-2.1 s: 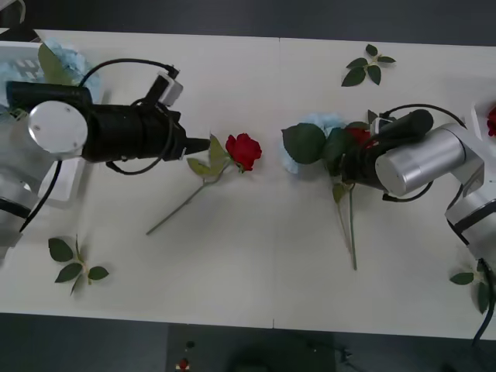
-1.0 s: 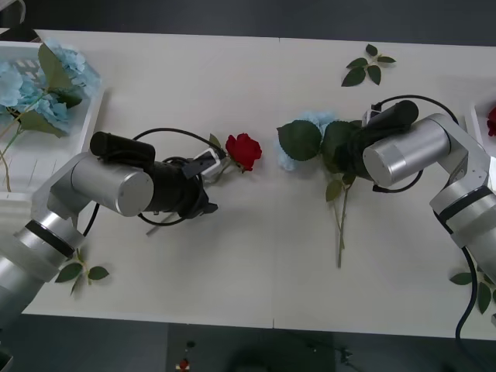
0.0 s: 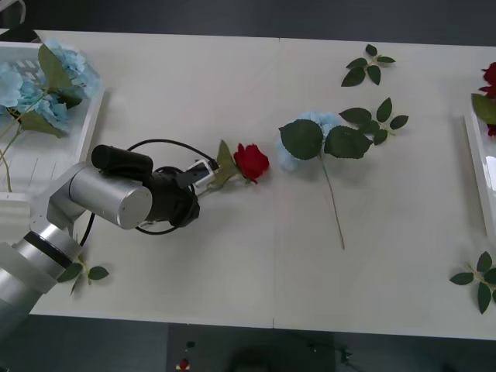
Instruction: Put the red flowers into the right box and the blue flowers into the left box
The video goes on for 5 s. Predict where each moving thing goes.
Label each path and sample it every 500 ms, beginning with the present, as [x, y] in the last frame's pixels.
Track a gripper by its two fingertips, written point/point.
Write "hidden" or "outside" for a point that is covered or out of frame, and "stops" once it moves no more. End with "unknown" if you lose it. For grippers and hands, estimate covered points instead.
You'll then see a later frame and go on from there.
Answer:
red rose with bent stem: [219, 180] [219, 159] [189, 162] [171, 177] [169, 181] [175, 179] [191, 176] [203, 144] [232, 94] [263, 65] [287, 51]
robot's left gripper: [195, 198]/[195, 198] [198, 190]/[198, 190] [172, 177]/[172, 177] [158, 206]/[148, 196] [178, 179]/[154, 151] [190, 189]/[172, 168] [199, 175]/[199, 175] [210, 135]/[210, 135] [238, 86]/[238, 86] [279, 25]/[279, 25] [299, 1]/[298, 1]
robot's right gripper: outside outside outside [430, 108]/[468, 100] [353, 155]/[384, 141] [317, 180]/[347, 163] [305, 173]/[335, 155] [305, 171]/[335, 156] [351, 134]/[368, 118] [368, 143]/[377, 104] [350, 163]/[360, 122]

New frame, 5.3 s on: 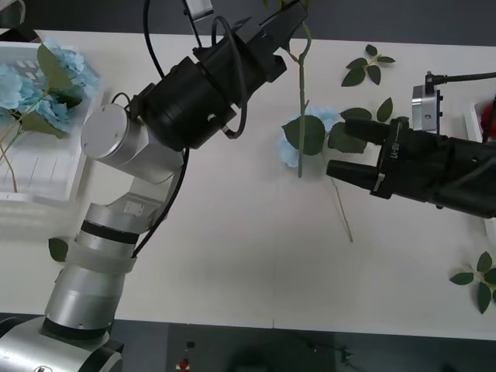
red rose with bent stem: [301, 43] [316, 51] [323, 56] [329, 60] [344, 53] [408, 62] [474, 62] hidden hidden hidden hidden
robot's left gripper: [300, 2]/[300, 2] [323, 14]/[323, 15] [333, 21]/[332, 21] [336, 25]/[336, 25] [304, 30]/[293, 31] [198, 93]/[188, 90] [182, 130]/[162, 116] [191, 158]/[177, 126] [189, 184]/[187, 157] [196, 178]/[193, 153] [211, 176]/[207, 147]
robot's right gripper: [328, 162]/[343, 126] [304, 128]/[320, 99] [281, 127]/[297, 103] [289, 116]/[290, 115] [290, 111]/[290, 111] [373, 119]/[374, 119] outside outside outside [470, 152]/outside [358, 165]/[385, 149]

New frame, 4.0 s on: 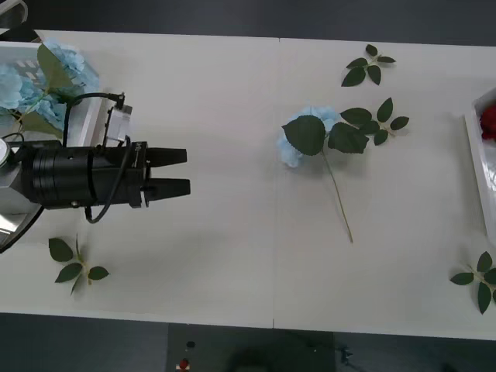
red rose with bent stem: hidden hidden hidden hidden [486, 159] [482, 161] [479, 162] [476, 162] [476, 162] [476, 162] hidden
blue hydrangea: [322, 148] [321, 148] [320, 148] [319, 148] [317, 148] [317, 148] [318, 125] [323, 84] [337, 43] [325, 57] [289, 65]
robot's left gripper: [189, 184]/[187, 157] [196, 178]/[193, 153] [211, 176]/[207, 147] [225, 155]/[219, 130] [240, 153]/[233, 113] [212, 196]/[204, 149] [214, 197]/[204, 150] [215, 199]/[204, 150] [222, 210]/[210, 156] [261, 185]/[239, 134] [314, 203]/[288, 154]
robot's right gripper: outside [470, 152]/outside [358, 165]/[385, 149] [308, 169]/[337, 155] [306, 164]/[336, 146] [317, 156]/[321, 154] [315, 153]/[315, 153] [324, 98]/[324, 98] [342, 56]/[342, 56] [330, 72]/[331, 72] [287, 80]/[287, 79]

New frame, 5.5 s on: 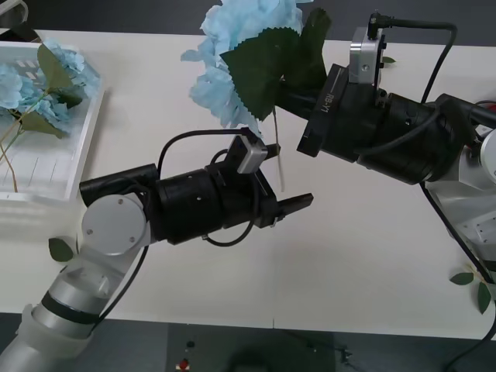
blue hydrangea: [261, 71] [261, 70] [256, 65] [148, 41] [84, 27] hidden [3, 87] [12, 91] [22, 95] stops
robot's left gripper: [309, 195]/[281, 151] [309, 185]/[296, 166] [300, 169]/[300, 169] [249, 150]/[249, 150] [103, 102]/[102, 102] outside outside outside [11, 138]/outside [111, 111]/[98, 102] [129, 124]/[124, 89]
robot's right gripper: [267, 85]/[267, 85] [267, 85]/[267, 85] [265, 88]/[269, 81] [253, 107]/[279, 64] [280, 100]/[305, 58] [402, 121]/[399, 75] [472, 121]/[448, 75] stops

